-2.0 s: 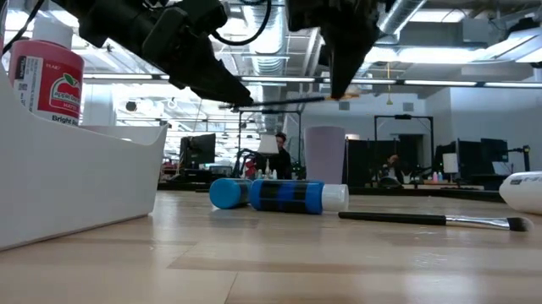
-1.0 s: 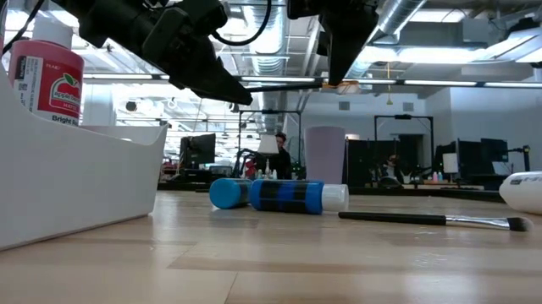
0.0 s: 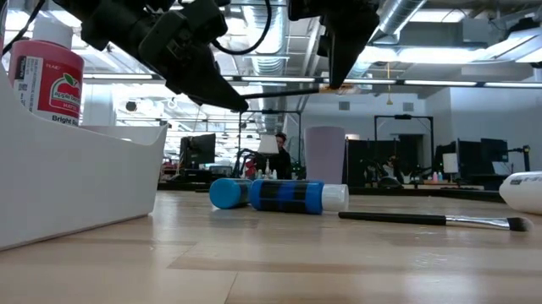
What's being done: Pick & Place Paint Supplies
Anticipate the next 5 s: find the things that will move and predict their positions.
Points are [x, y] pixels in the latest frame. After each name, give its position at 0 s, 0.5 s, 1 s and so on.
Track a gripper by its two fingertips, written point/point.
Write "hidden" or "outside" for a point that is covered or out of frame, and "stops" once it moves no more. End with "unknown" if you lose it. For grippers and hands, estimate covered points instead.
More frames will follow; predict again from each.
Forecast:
robot's left gripper: [246, 113]/[246, 112] [244, 116]/[244, 116] [244, 115]/[244, 114] [236, 36]/[236, 35] outside [197, 7]/[197, 7] [192, 15]/[192, 14] outside stops
robot's right gripper: [336, 86]/[334, 89] [352, 63]/[346, 73] outside outside outside outside outside outside outside outside outside

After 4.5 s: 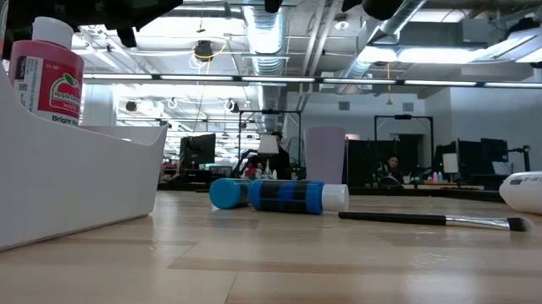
thin paintbrush with orange bristles: hidden hidden hidden hidden hidden [194, 3] [235, 9] [279, 33] [309, 69] [334, 107] [332, 134]
robot's left gripper: outside outside outside outside outside [181, 28]/[187, 9] [177, 37]/[188, 15] stops
robot's right gripper: outside outside outside outside outside outside outside [272, 15]/[272, 15] [328, 37]/[328, 37] [332, 71]/[332, 71] [327, 95]/[328, 95]

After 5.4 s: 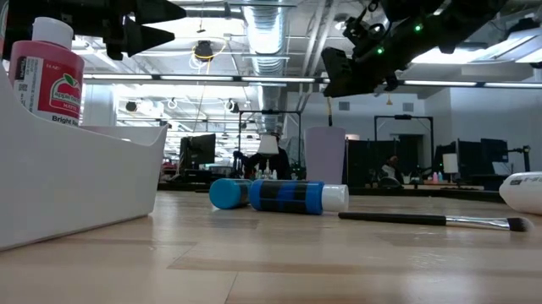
thin paintbrush with orange bristles: [330, 144] [322, 151] stops
robot's left gripper: [177, 36]/[188, 16] [177, 37]/[188, 16] [177, 37]/[188, 16] [177, 41]/[190, 22] [180, 74]/[198, 62] [187, 112]/[201, 98] [222, 136]/[234, 130] [224, 143]/[235, 132] [214, 118]/[226, 108] [179, 164]/[199, 158] [198, 172]/[218, 166]
robot's right gripper: [324, 94]/[330, 95] [322, 94]/[331, 95] [323, 65]/[332, 69] [321, 52]/[330, 57] [321, 48]/[329, 53] [311, 34]/[315, 38] [310, 32]/[315, 36] [314, 46]/[318, 48] stops

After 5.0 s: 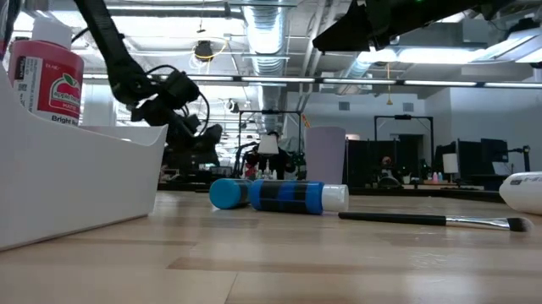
white plastic caddy: [68, 165] [70, 163] [71, 162] [73, 157] [75, 154] stops
large dark green paint bottle: [1, 84] [3, 84] [5, 84] [16, 88] [25, 91] stops
robot's left gripper: [198, 172]/[218, 166] [203, 184]/[223, 180] [201, 189]/[221, 186] [206, 190]/[224, 186] [211, 191]/[228, 187] [220, 192]/[235, 188] [234, 195]/[247, 190] [243, 197]/[254, 194] [247, 184]/[261, 185] [266, 167]/[281, 164] [287, 161]/[304, 150]

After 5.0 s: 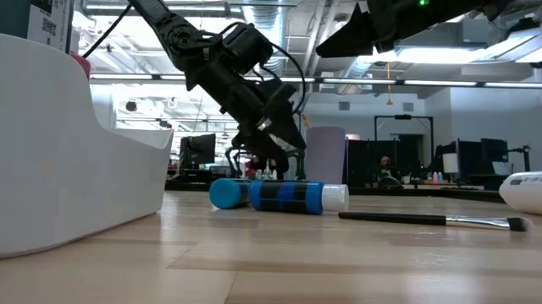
robot's left gripper: [287, 161]/[304, 150] [305, 154]/[318, 141] [272, 165]/[292, 160] [268, 190]/[286, 186] [267, 195]/[282, 194] [265, 199]/[274, 199] [263, 200]/[268, 200] [263, 201]/[266, 201] [265, 189]/[265, 189] [268, 187]/[272, 187] [272, 183]/[278, 182]

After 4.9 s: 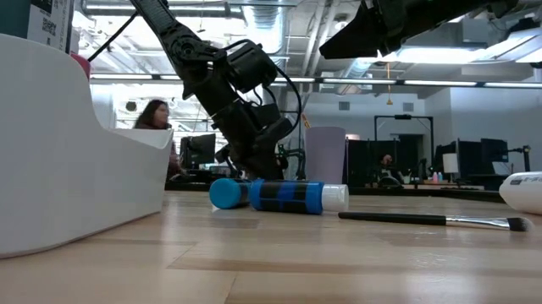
thin black paintbrush: hidden hidden hidden hidden hidden hidden hidden hidden [274, 171] [271, 155] [268, 134]
robot's left gripper: [272, 183]/[277, 183] [273, 186]/[278, 186] [272, 187]/[278, 186] [272, 187]/[277, 186] [269, 197]/[274, 197] [267, 199]/[272, 199] [268, 202]/[268, 202] [270, 200]/[270, 200] [281, 180]/[281, 180] [280, 166]/[280, 165] [286, 101]/[286, 100]
robot's right gripper: [320, 52]/[324, 56] [320, 52]/[324, 56] [320, 52]/[324, 56] [320, 52]/[324, 56] [320, 52]/[323, 55] [320, 52]/[324, 55] [320, 51]/[323, 54] [321, 54]/[324, 59] [331, 105]/[334, 110] [322, 109]/[327, 115] [345, 48]/[344, 63]

